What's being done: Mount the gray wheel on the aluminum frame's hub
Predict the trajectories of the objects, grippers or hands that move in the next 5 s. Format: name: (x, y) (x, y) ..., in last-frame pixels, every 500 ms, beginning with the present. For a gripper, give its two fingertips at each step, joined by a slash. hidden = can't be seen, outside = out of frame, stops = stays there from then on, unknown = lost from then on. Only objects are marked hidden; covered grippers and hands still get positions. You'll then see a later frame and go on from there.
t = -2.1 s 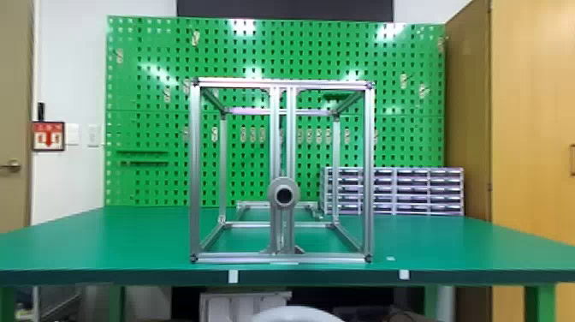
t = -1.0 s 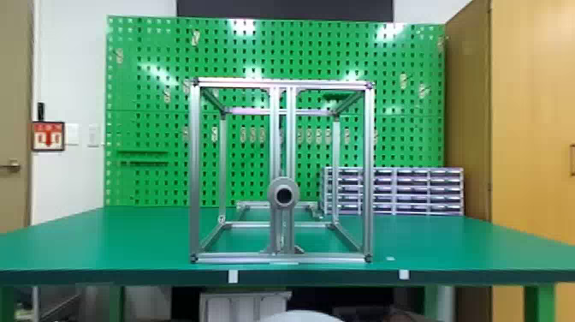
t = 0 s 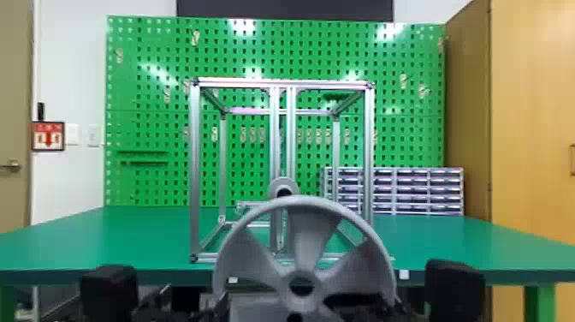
gray five-spoke wheel: (304, 283) (297, 245) (282, 219) (280, 220) (275, 221) (273, 221) (276, 220) (277, 216) (274, 207) (278, 207) (282, 198)
robot's left gripper: (182, 283)/(232, 290) (182, 244)/(233, 244) (188, 230)/(237, 227) (181, 224)/(231, 220) (184, 222)/(220, 218) (193, 218)/(210, 217) (195, 218)/(208, 216) (206, 208)/(218, 206) (214, 205)/(227, 203) (218, 201)/(230, 199) (212, 190)/(225, 189)
robot's right gripper: (377, 293)/(383, 294) (370, 256)/(376, 257) (356, 236)/(363, 237) (356, 237)/(362, 238) (350, 238)/(356, 240) (348, 239)/(354, 240) (352, 238)/(358, 239) (351, 236)/(357, 237) (345, 223)/(351, 225) (346, 222)/(352, 223) (351, 215)/(357, 216)

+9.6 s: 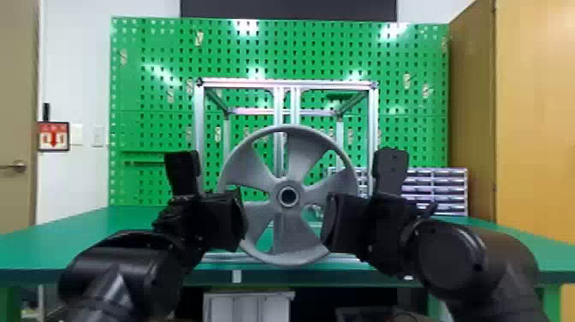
robot's left gripper: (217, 189)/(230, 188) (219, 189)/(233, 189) (215, 189)/(237, 188) (205, 192)/(244, 191) (204, 192)/(247, 191) (201, 193)/(245, 192) (192, 197)/(239, 196) (185, 212)/(234, 211) (167, 248)/(218, 250) (143, 290)/(196, 297) outside
robot's right gripper: (349, 220)/(354, 221) (349, 221)/(355, 222) (340, 219)/(367, 225) (331, 218)/(380, 229) (331, 218)/(380, 230) (330, 215)/(380, 227) (330, 218)/(380, 232) (336, 228)/(390, 243) (350, 267)/(404, 281) (365, 320)/outside outside

